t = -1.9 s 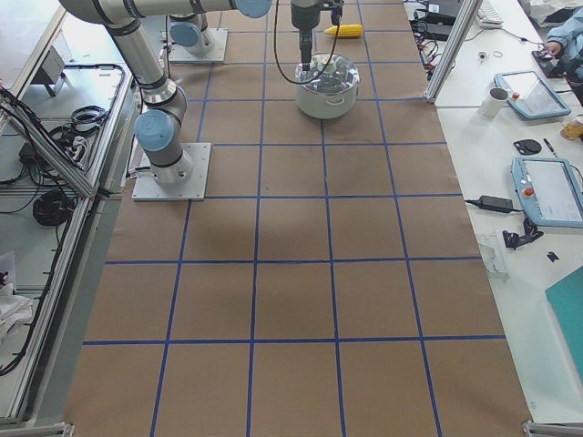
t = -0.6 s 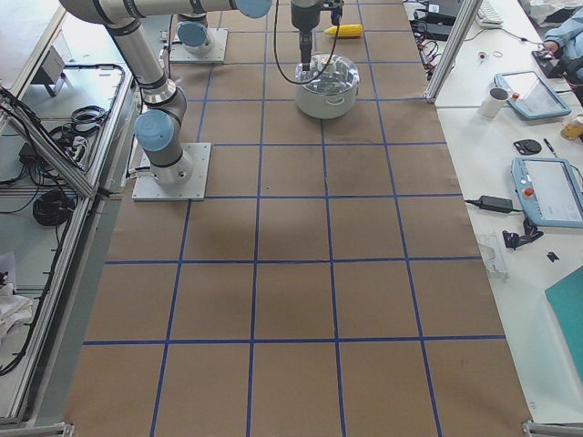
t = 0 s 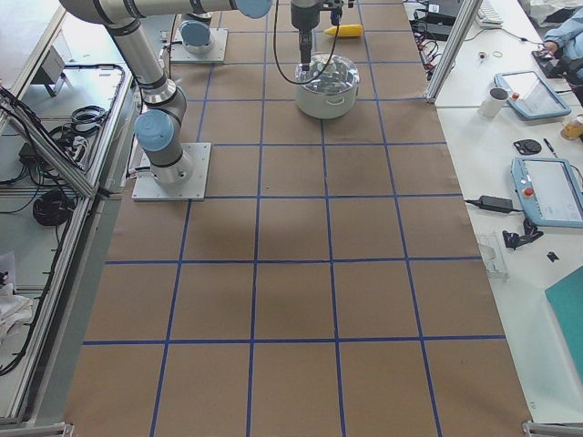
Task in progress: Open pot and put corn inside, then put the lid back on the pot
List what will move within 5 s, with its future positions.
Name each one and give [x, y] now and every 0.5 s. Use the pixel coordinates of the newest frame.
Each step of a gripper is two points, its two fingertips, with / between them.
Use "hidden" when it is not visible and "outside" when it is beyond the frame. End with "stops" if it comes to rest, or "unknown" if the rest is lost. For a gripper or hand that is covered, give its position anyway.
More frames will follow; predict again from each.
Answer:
yellow corn cob: [344, 31] [344, 31] [344, 31] [344, 31] [345, 29] [346, 24] [347, 19] [347, 19] [348, 24] [345, 26] [341, 28]
robot's left gripper: [348, 2]/[349, 13] [347, 17]/[349, 27] [346, 27]/[347, 36] [345, 31]/[347, 40] [349, 31]/[350, 39] [348, 27]/[349, 32] [347, 19]/[348, 23] [349, 24]/[351, 28] [350, 30]/[351, 34] stops
robot's right gripper: [306, 53]/[306, 72] [306, 53]/[307, 72] [306, 53]/[306, 72] [306, 54]/[306, 72] [314, 60]/[314, 79] [335, 62]/[335, 79] [334, 62]/[334, 78] [329, 62]/[329, 77] [328, 64]/[328, 75] [329, 65]/[328, 73] [328, 56]/[328, 64]

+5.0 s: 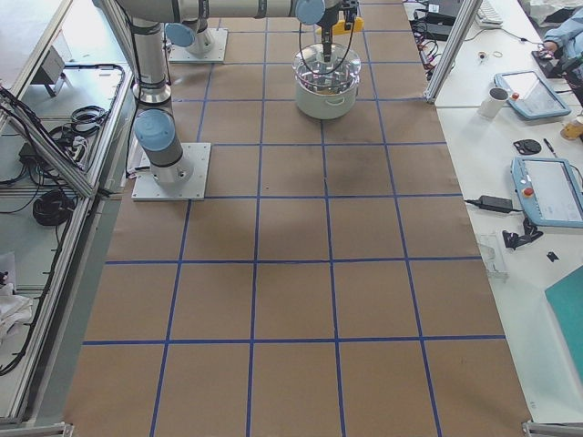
yellow corn cob: [342, 27] [336, 42] [330, 57] [328, 72] [328, 87] stops
glass pot lid: [327, 65] [320, 68] [313, 71] [309, 73] [309, 73] [320, 72] [330, 70] [330, 67] [330, 69] stops
robot's left gripper: [347, 29]/[348, 33] [338, 41]/[338, 45] [331, 59]/[331, 63] [333, 73]/[333, 77] [333, 68]/[333, 78] [334, 40]/[335, 52] outside/[339, 7] outside outside outside/[325, 4] outside/[324, 2]
robot's right gripper: [328, 56]/[328, 64] [318, 59]/[319, 68] [311, 61]/[312, 70] [310, 61]/[311, 70] [309, 61]/[310, 70] [313, 62]/[314, 72] [333, 60]/[333, 68] [331, 59]/[331, 67] [331, 61]/[331, 68] stops

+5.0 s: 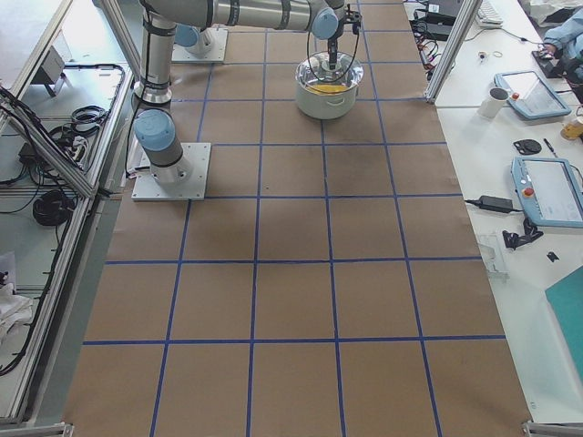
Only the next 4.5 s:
robot's right gripper: [332, 64]/[333, 72] [332, 66]/[332, 73] [331, 65]/[331, 72] [330, 65]/[331, 73] [328, 66]/[329, 74] [328, 66]/[328, 74] [327, 66]/[327, 74] [327, 67]/[327, 74] [327, 60]/[328, 74] [327, 51]/[329, 67]

